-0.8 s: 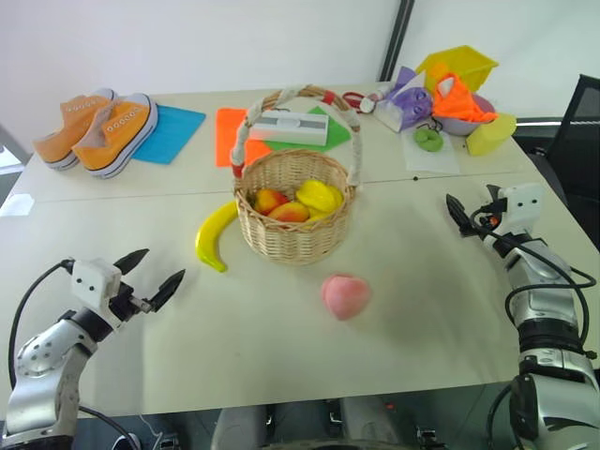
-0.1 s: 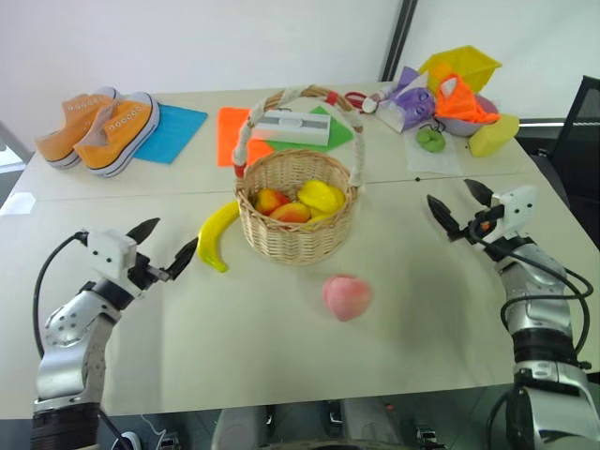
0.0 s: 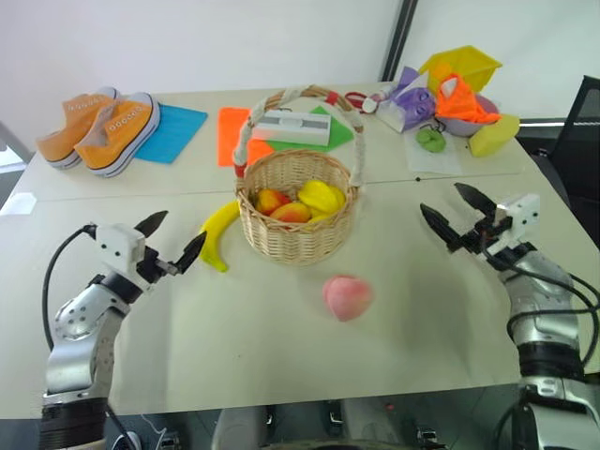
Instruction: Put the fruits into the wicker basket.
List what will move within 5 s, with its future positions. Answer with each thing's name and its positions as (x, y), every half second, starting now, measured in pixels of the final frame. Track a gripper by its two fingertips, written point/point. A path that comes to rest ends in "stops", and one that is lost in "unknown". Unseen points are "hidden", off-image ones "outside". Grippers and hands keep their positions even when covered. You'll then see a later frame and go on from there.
yellow banana: (212, 234) (195, 219) (178, 204) (145, 180) (202, 163) (256, 149) (294, 155) (308, 181) (309, 193) stops
pink peach: (349, 297) (349, 297) (349, 297) (349, 297) (349, 297) (349, 297) (349, 297) (349, 297) (349, 297) (349, 297) (361, 295)
wicker basket: (296, 195) (301, 198) (306, 200) (312, 202) (312, 202) (315, 202) (318, 202) (315, 203) stops
red-green mango: (271, 202) (274, 206) (277, 210) (282, 213) (282, 213) (284, 212) (288, 211) (286, 214) stops
red-orange mango: (290, 214) (295, 217) (300, 220) (307, 221) stops
yellow starfruit: (318, 196) (320, 196) (322, 196) (328, 196) (328, 196) (330, 195) (334, 195) (328, 198) stops
yellow lemon: (320, 218) (326, 220) (332, 222) (340, 223) stops
left gripper: (169, 210)/(207, 231) (165, 206)/(193, 221) (161, 202)/(178, 211) (139, 188)/(151, 188) (192, 161)/(209, 170) (241, 140)/(257, 157) (274, 130)/(291, 166) (256, 136)/(279, 179) (233, 187)/(256, 232) (227, 262)/(247, 314) (232, 273)/(251, 326)
right gripper: (420, 203)/(455, 183) (401, 229)/(426, 196) (382, 254)/(398, 209) (368, 272)/(376, 218) (363, 262)/(372, 209) (357, 255)/(368, 202) (354, 253)/(366, 201) (353, 264)/(363, 212) (348, 290)/(353, 238) (340, 320)/(339, 269) (351, 319)/(347, 272)

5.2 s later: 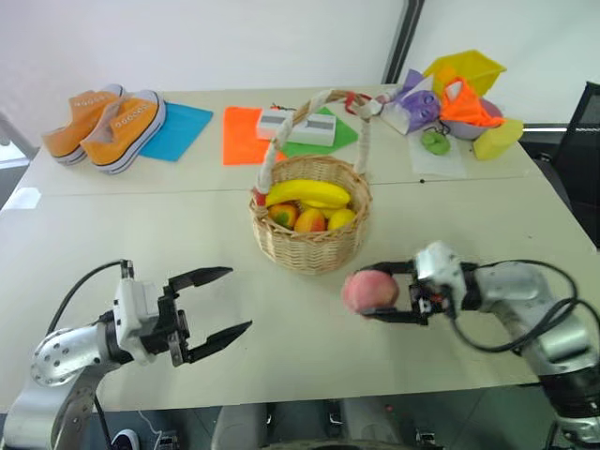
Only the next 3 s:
yellow banana: (306, 192) (302, 192) (302, 192) (302, 192) (334, 188) (478, 185) (492, 183)
pink peach: (369, 293) (319, 192) (285, 202) (282, 202) (310, 200) (445, 180) (461, 174)
wicker basket: (312, 203) (307, 202) (307, 202) (307, 202) (336, 198) (472, 189) (482, 192)
red-orange mango: (310, 222) (306, 223) (306, 223) (306, 223) (331, 220) (456, 207) (468, 205)
yellow starfruit: (324, 200) (321, 200) (321, 200) (321, 200) (346, 197) (484, 196) (498, 200)
yellow lemon: (342, 221) (337, 220) (337, 220) (337, 220) (362, 217) (488, 221) (499, 222)
left gripper: (233, 269)/(252, 321) (214, 230)/(243, 269) (212, 228)/(244, 265) (218, 216)/(250, 253) (218, 217)/(251, 254) (249, 208)/(277, 247) (257, 210)/(281, 249)
right gripper: (359, 314)/(354, 271) (296, 203)/(310, 168) (344, 200)/(364, 156) (336, 155)/(367, 130) (371, 143)/(389, 142) (536, 161)/(549, 157) (547, 169)/(564, 172)

